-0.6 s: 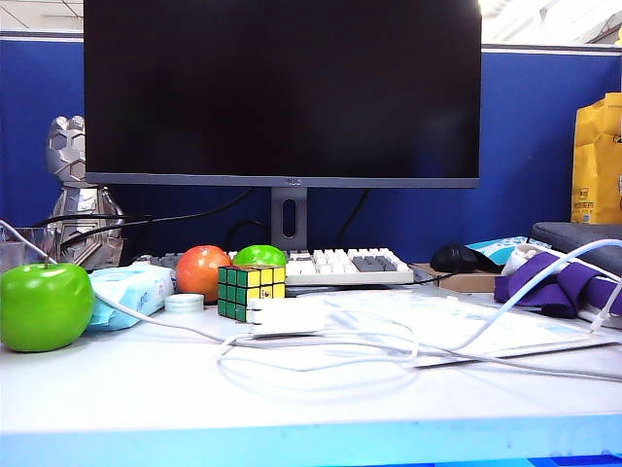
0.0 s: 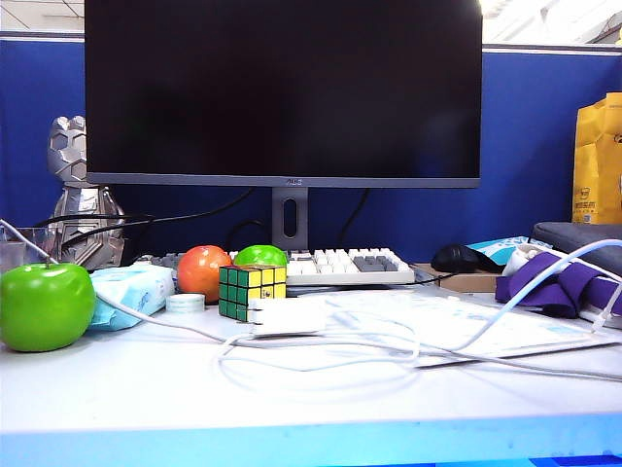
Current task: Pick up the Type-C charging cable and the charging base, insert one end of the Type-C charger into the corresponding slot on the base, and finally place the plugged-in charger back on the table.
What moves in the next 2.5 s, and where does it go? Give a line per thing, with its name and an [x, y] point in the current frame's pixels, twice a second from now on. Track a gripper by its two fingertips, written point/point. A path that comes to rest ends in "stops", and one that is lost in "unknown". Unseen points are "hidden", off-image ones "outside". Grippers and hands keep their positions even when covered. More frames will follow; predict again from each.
robot's left gripper: outside [43, 100]/[45, 99] outside outside stops

